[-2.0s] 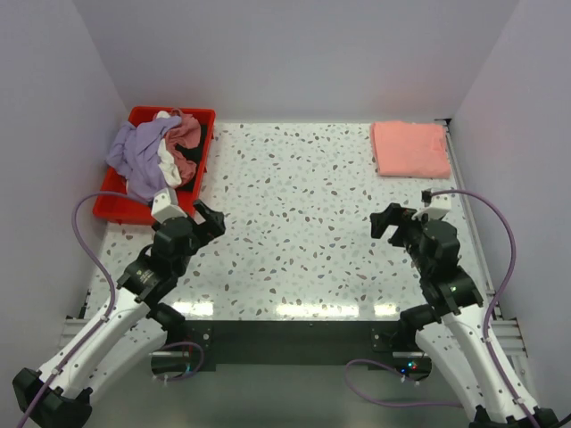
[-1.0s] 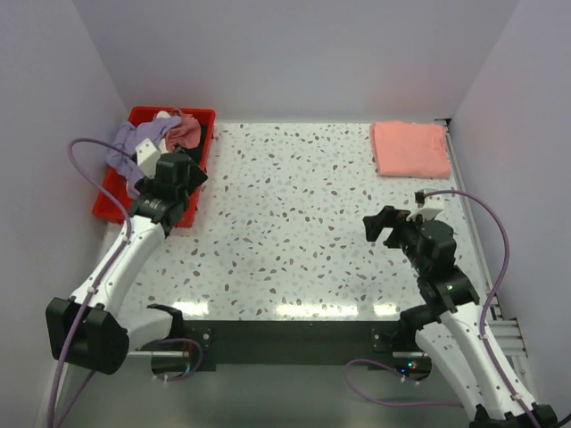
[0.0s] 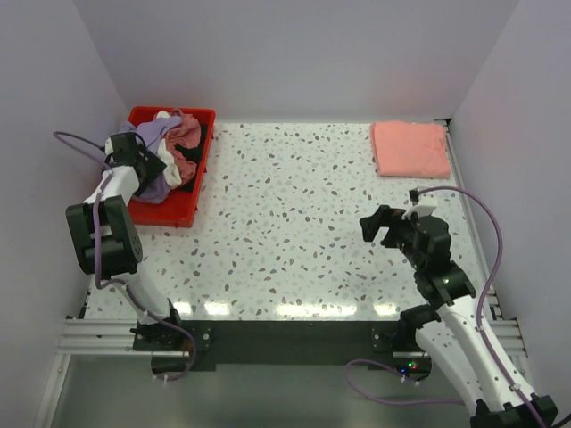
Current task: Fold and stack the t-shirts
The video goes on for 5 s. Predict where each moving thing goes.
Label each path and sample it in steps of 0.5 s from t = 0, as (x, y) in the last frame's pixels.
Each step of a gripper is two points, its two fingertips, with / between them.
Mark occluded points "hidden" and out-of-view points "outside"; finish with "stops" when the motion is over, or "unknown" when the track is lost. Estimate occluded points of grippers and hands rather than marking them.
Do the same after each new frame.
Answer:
purple t-shirt: (141, 154) (142, 156) (139, 149) (136, 139) (135, 129) (178, 135) (270, 165) (277, 182) (283, 199) (289, 214) (289, 214)
robot's left gripper: (146, 187)/(161, 169) (153, 178)/(154, 177) (146, 173)/(147, 172) (116, 131)/(117, 130) (109, 83)/(110, 81) (137, 33)/(139, 34) (238, 58)/(239, 59) (297, 167)/(299, 167) (279, 189)/(301, 187) (266, 213)/(283, 211) (271, 218)/(284, 217)

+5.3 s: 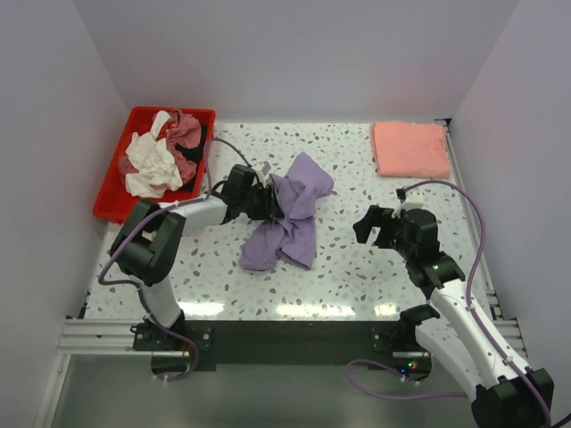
purple t-shirt: (289, 214) (283, 215) (278, 216) (283, 202) (293, 178) (292, 179) (297, 218) (299, 225) (299, 222) (299, 218) (298, 186)
robot's left gripper: (275, 217)/(284, 216) (273, 207)/(273, 207) (253, 208)/(253, 208) (247, 215)/(247, 215) (230, 183)/(230, 183) (201, 151)/(201, 151) (229, 196)/(258, 191) (221, 225)/(249, 217) (236, 224)/(250, 219) (243, 199)/(243, 199) (174, 132)/(174, 132)
robot's right gripper: (355, 225)/(382, 227) (352, 227)/(379, 228) (314, 213)/(339, 212) (314, 206)/(322, 206) (353, 163)/(353, 163) (415, 151)/(415, 151) (382, 195)/(382, 195) (387, 207)/(387, 207) (387, 207)/(387, 207) (391, 205)/(391, 205) (449, 163)/(449, 163)

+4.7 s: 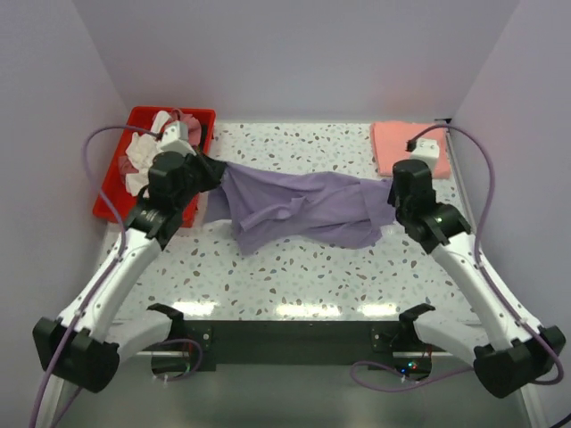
purple t-shirt: (301, 206) (296, 172) (286, 222) (276, 241) (267, 260) (269, 259) (283, 214) (306, 178) (281, 208) (296, 223) (296, 223)
robot's left gripper: (223, 164)/(223, 164) (139, 124)/(139, 124) (147, 135)/(147, 135) (209, 203)/(209, 203) (209, 201)/(209, 201) (203, 202)/(203, 202) (185, 173)/(185, 173) (102, 133)/(102, 133) (170, 106)/(170, 106) (212, 151)/(239, 142) (221, 228)/(250, 221)
robot's right gripper: (403, 186)/(403, 186) (489, 162)/(489, 162) (465, 178)/(466, 179) (370, 215)/(403, 218) (325, 236)/(352, 228) (357, 224)/(357, 224) (423, 190)/(423, 190) (496, 175)/(496, 175) (451, 179)/(452, 179) (411, 194)/(442, 204) (401, 203)/(430, 218)

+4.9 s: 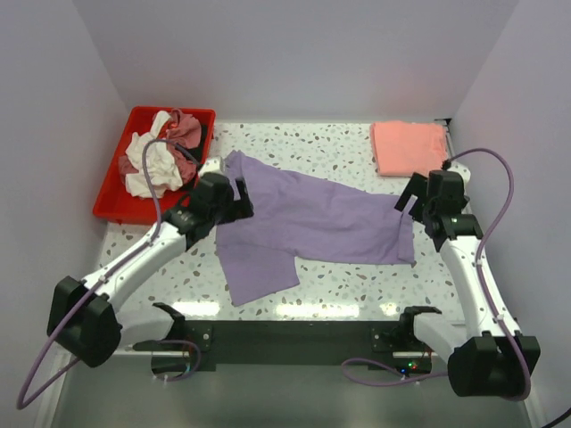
purple t-shirt: (296, 223) (296, 223) (296, 223) (296, 223) (298, 219) (292, 216) (290, 215) (290, 215) (290, 215) (290, 214) (287, 201)
robot's left gripper: (221, 211)/(250, 203) (232, 293)/(261, 290) (228, 300)/(251, 298) (239, 297)/(243, 297) (232, 270)/(232, 270) (208, 244)/(208, 244) (201, 241)/(201, 241) (200, 241)/(200, 241) (200, 241)/(200, 241) (198, 242)/(198, 242) (192, 186)/(192, 186)
robot's right gripper: (404, 201)/(433, 216) (396, 205)/(424, 219) (393, 205)/(421, 220) (393, 206)/(421, 220) (389, 210)/(417, 223) (371, 240)/(396, 247) (369, 263)/(385, 266) (377, 268)/(388, 270) (383, 268)/(385, 269) (385, 262)/(386, 262) (404, 202)/(404, 202)

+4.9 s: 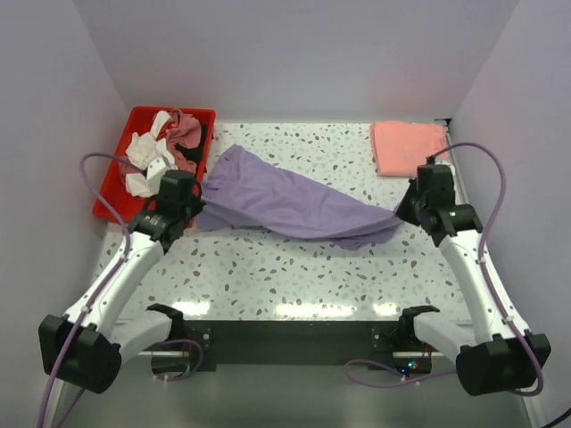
purple t-shirt: (285, 203) (295, 183) (285, 188) (296, 220) (306, 244) (309, 244) (309, 244) (309, 253) (309, 257) stops
robot's left gripper: (195, 200)/(195, 200) (152, 128)/(152, 128) (59, 83)/(59, 83) (73, 59)/(73, 59) (240, 128)/(240, 128) (252, 140)/(252, 140) (240, 153)/(240, 153) (230, 186)/(230, 186) (228, 200)/(228, 200) (231, 207)/(231, 207) (234, 208)/(234, 208)
robot's right gripper: (400, 210)/(400, 210) (451, 163)/(451, 163) (558, 160)/(558, 160) (543, 160)/(543, 160) (427, 177)/(427, 177) (416, 177)/(416, 177) (418, 181)/(418, 181) (426, 193)/(426, 193) (430, 201)/(430, 201) (430, 204)/(431, 204) (400, 201)/(423, 207)

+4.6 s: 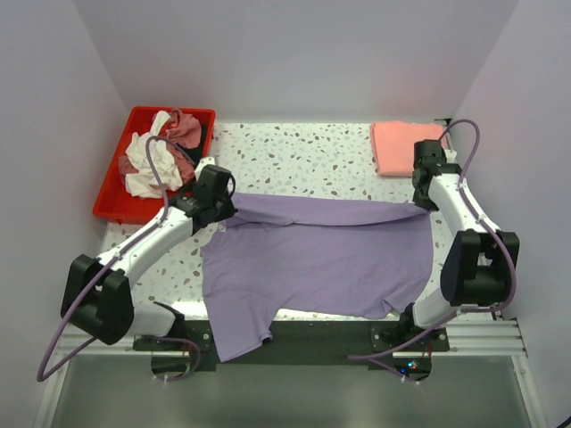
robot's left gripper: (231, 210)/(231, 210) (236, 199)/(236, 199) (239, 194)/(239, 194) (239, 201)/(239, 201) (238, 201)/(238, 201) (238, 202)/(238, 202) (230, 227)/(230, 227) (225, 247)/(225, 247) (214, 253)/(234, 243) (226, 226)/(253, 216) (235, 218)/(261, 209)
robot's right gripper: (429, 207)/(433, 208) (372, 199)/(394, 201) (277, 236)/(291, 228) (261, 228)/(269, 222) (266, 226)/(269, 224) (271, 223)/(271, 223) (277, 232)/(277, 232) (280, 245)/(280, 245) (279, 262)/(298, 242) (331, 216)/(359, 213) (362, 217)/(389, 223)

